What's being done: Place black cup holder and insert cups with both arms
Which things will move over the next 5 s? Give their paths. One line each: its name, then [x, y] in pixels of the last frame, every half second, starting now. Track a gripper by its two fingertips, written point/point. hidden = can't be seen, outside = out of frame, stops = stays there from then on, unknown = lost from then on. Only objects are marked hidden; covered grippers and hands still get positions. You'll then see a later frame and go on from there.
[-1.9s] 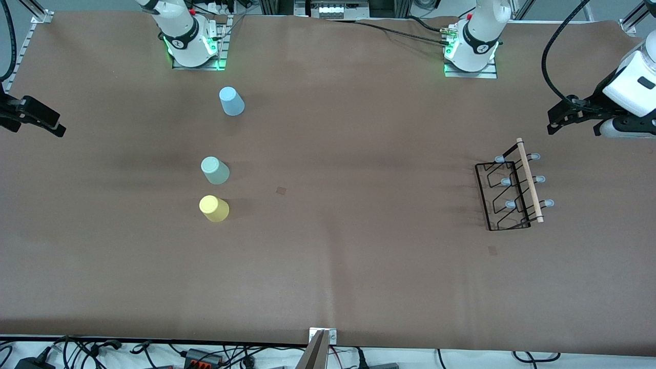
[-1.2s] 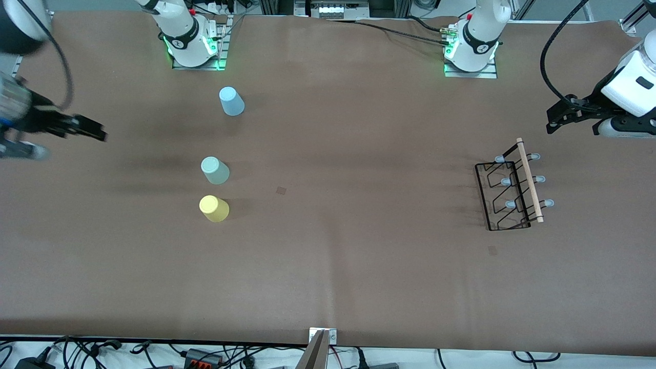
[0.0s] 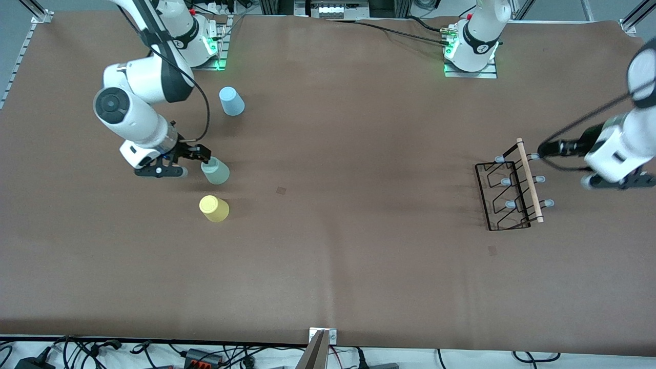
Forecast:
black wire cup holder with wooden handle: [510, 189] [510, 189] [510, 189] [510, 189] [511, 188] [481, 187] [429, 176] [370, 169] [351, 179] [337, 178] [337, 179]
pale green cup: [215, 170] [215, 170] [215, 170] [215, 170] [215, 170] [214, 172] [200, 164] [174, 147] stops
robot's left gripper: [542, 153]/[578, 152] [526, 191]/[557, 189] [522, 191]/[541, 190] [527, 189]/[532, 189] [528, 190]/[534, 190] [504, 185]/[510, 186] [438, 172]/[444, 173] [381, 167]/[386, 167] [347, 177]/[353, 177] [335, 174]/[340, 175] [333, 176]/[344, 177]
robot's right gripper: [177, 161]/[205, 161] [190, 168]/[217, 169] [196, 167]/[221, 168] [198, 166]/[224, 167] [198, 168]/[223, 168] [203, 170]/[221, 170] [190, 164]/[210, 164] [159, 143]/[181, 140] [157, 148]/[180, 145] stops

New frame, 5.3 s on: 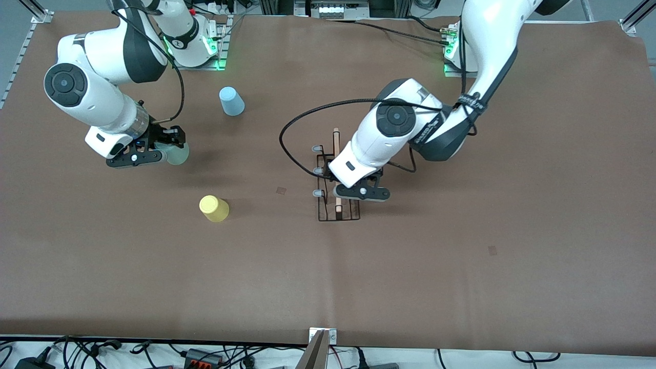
pale green cup: [174, 152] [244, 132] [296, 126] [310, 135] [314, 140] [318, 147] [317, 153] stops
robot's left gripper: [332, 178]/[358, 181] [410, 191]/[446, 194] [518, 189]/[558, 198] [546, 164]/[590, 172] [547, 156]/[589, 161] [548, 142]/[589, 146] [552, 142]/[593, 146] [578, 139]/[620, 141] [579, 134]/[622, 136] stops
robot's right gripper: [159, 148]/[181, 145] [229, 126]/[250, 129] [289, 116]/[309, 121] [299, 128]/[319, 132] [305, 132]/[324, 136] [305, 137]/[328, 142] [254, 156]/[285, 159] [176, 198]/[205, 196] [191, 208]/[219, 203] [198, 209]/[225, 203] [200, 210]/[219, 206]

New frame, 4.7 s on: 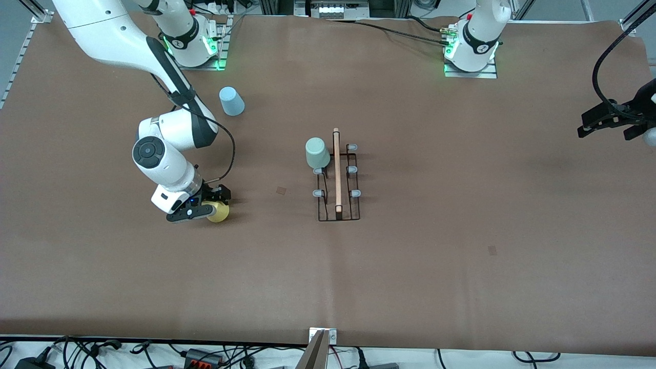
yellow cup: [214, 208] [212, 209] [265, 192] [313, 189] [318, 193] [322, 202] stops
robot's right gripper: [198, 209]/[225, 203] [199, 208]/[219, 204] [253, 184]/[275, 188] [303, 180]/[323, 186] [309, 183]/[329, 189] [306, 184]/[332, 192] [283, 186]/[312, 196] [135, 171]/[171, 177] [32, 137]/[70, 148] [38, 132]/[77, 139] [38, 136]/[78, 141]

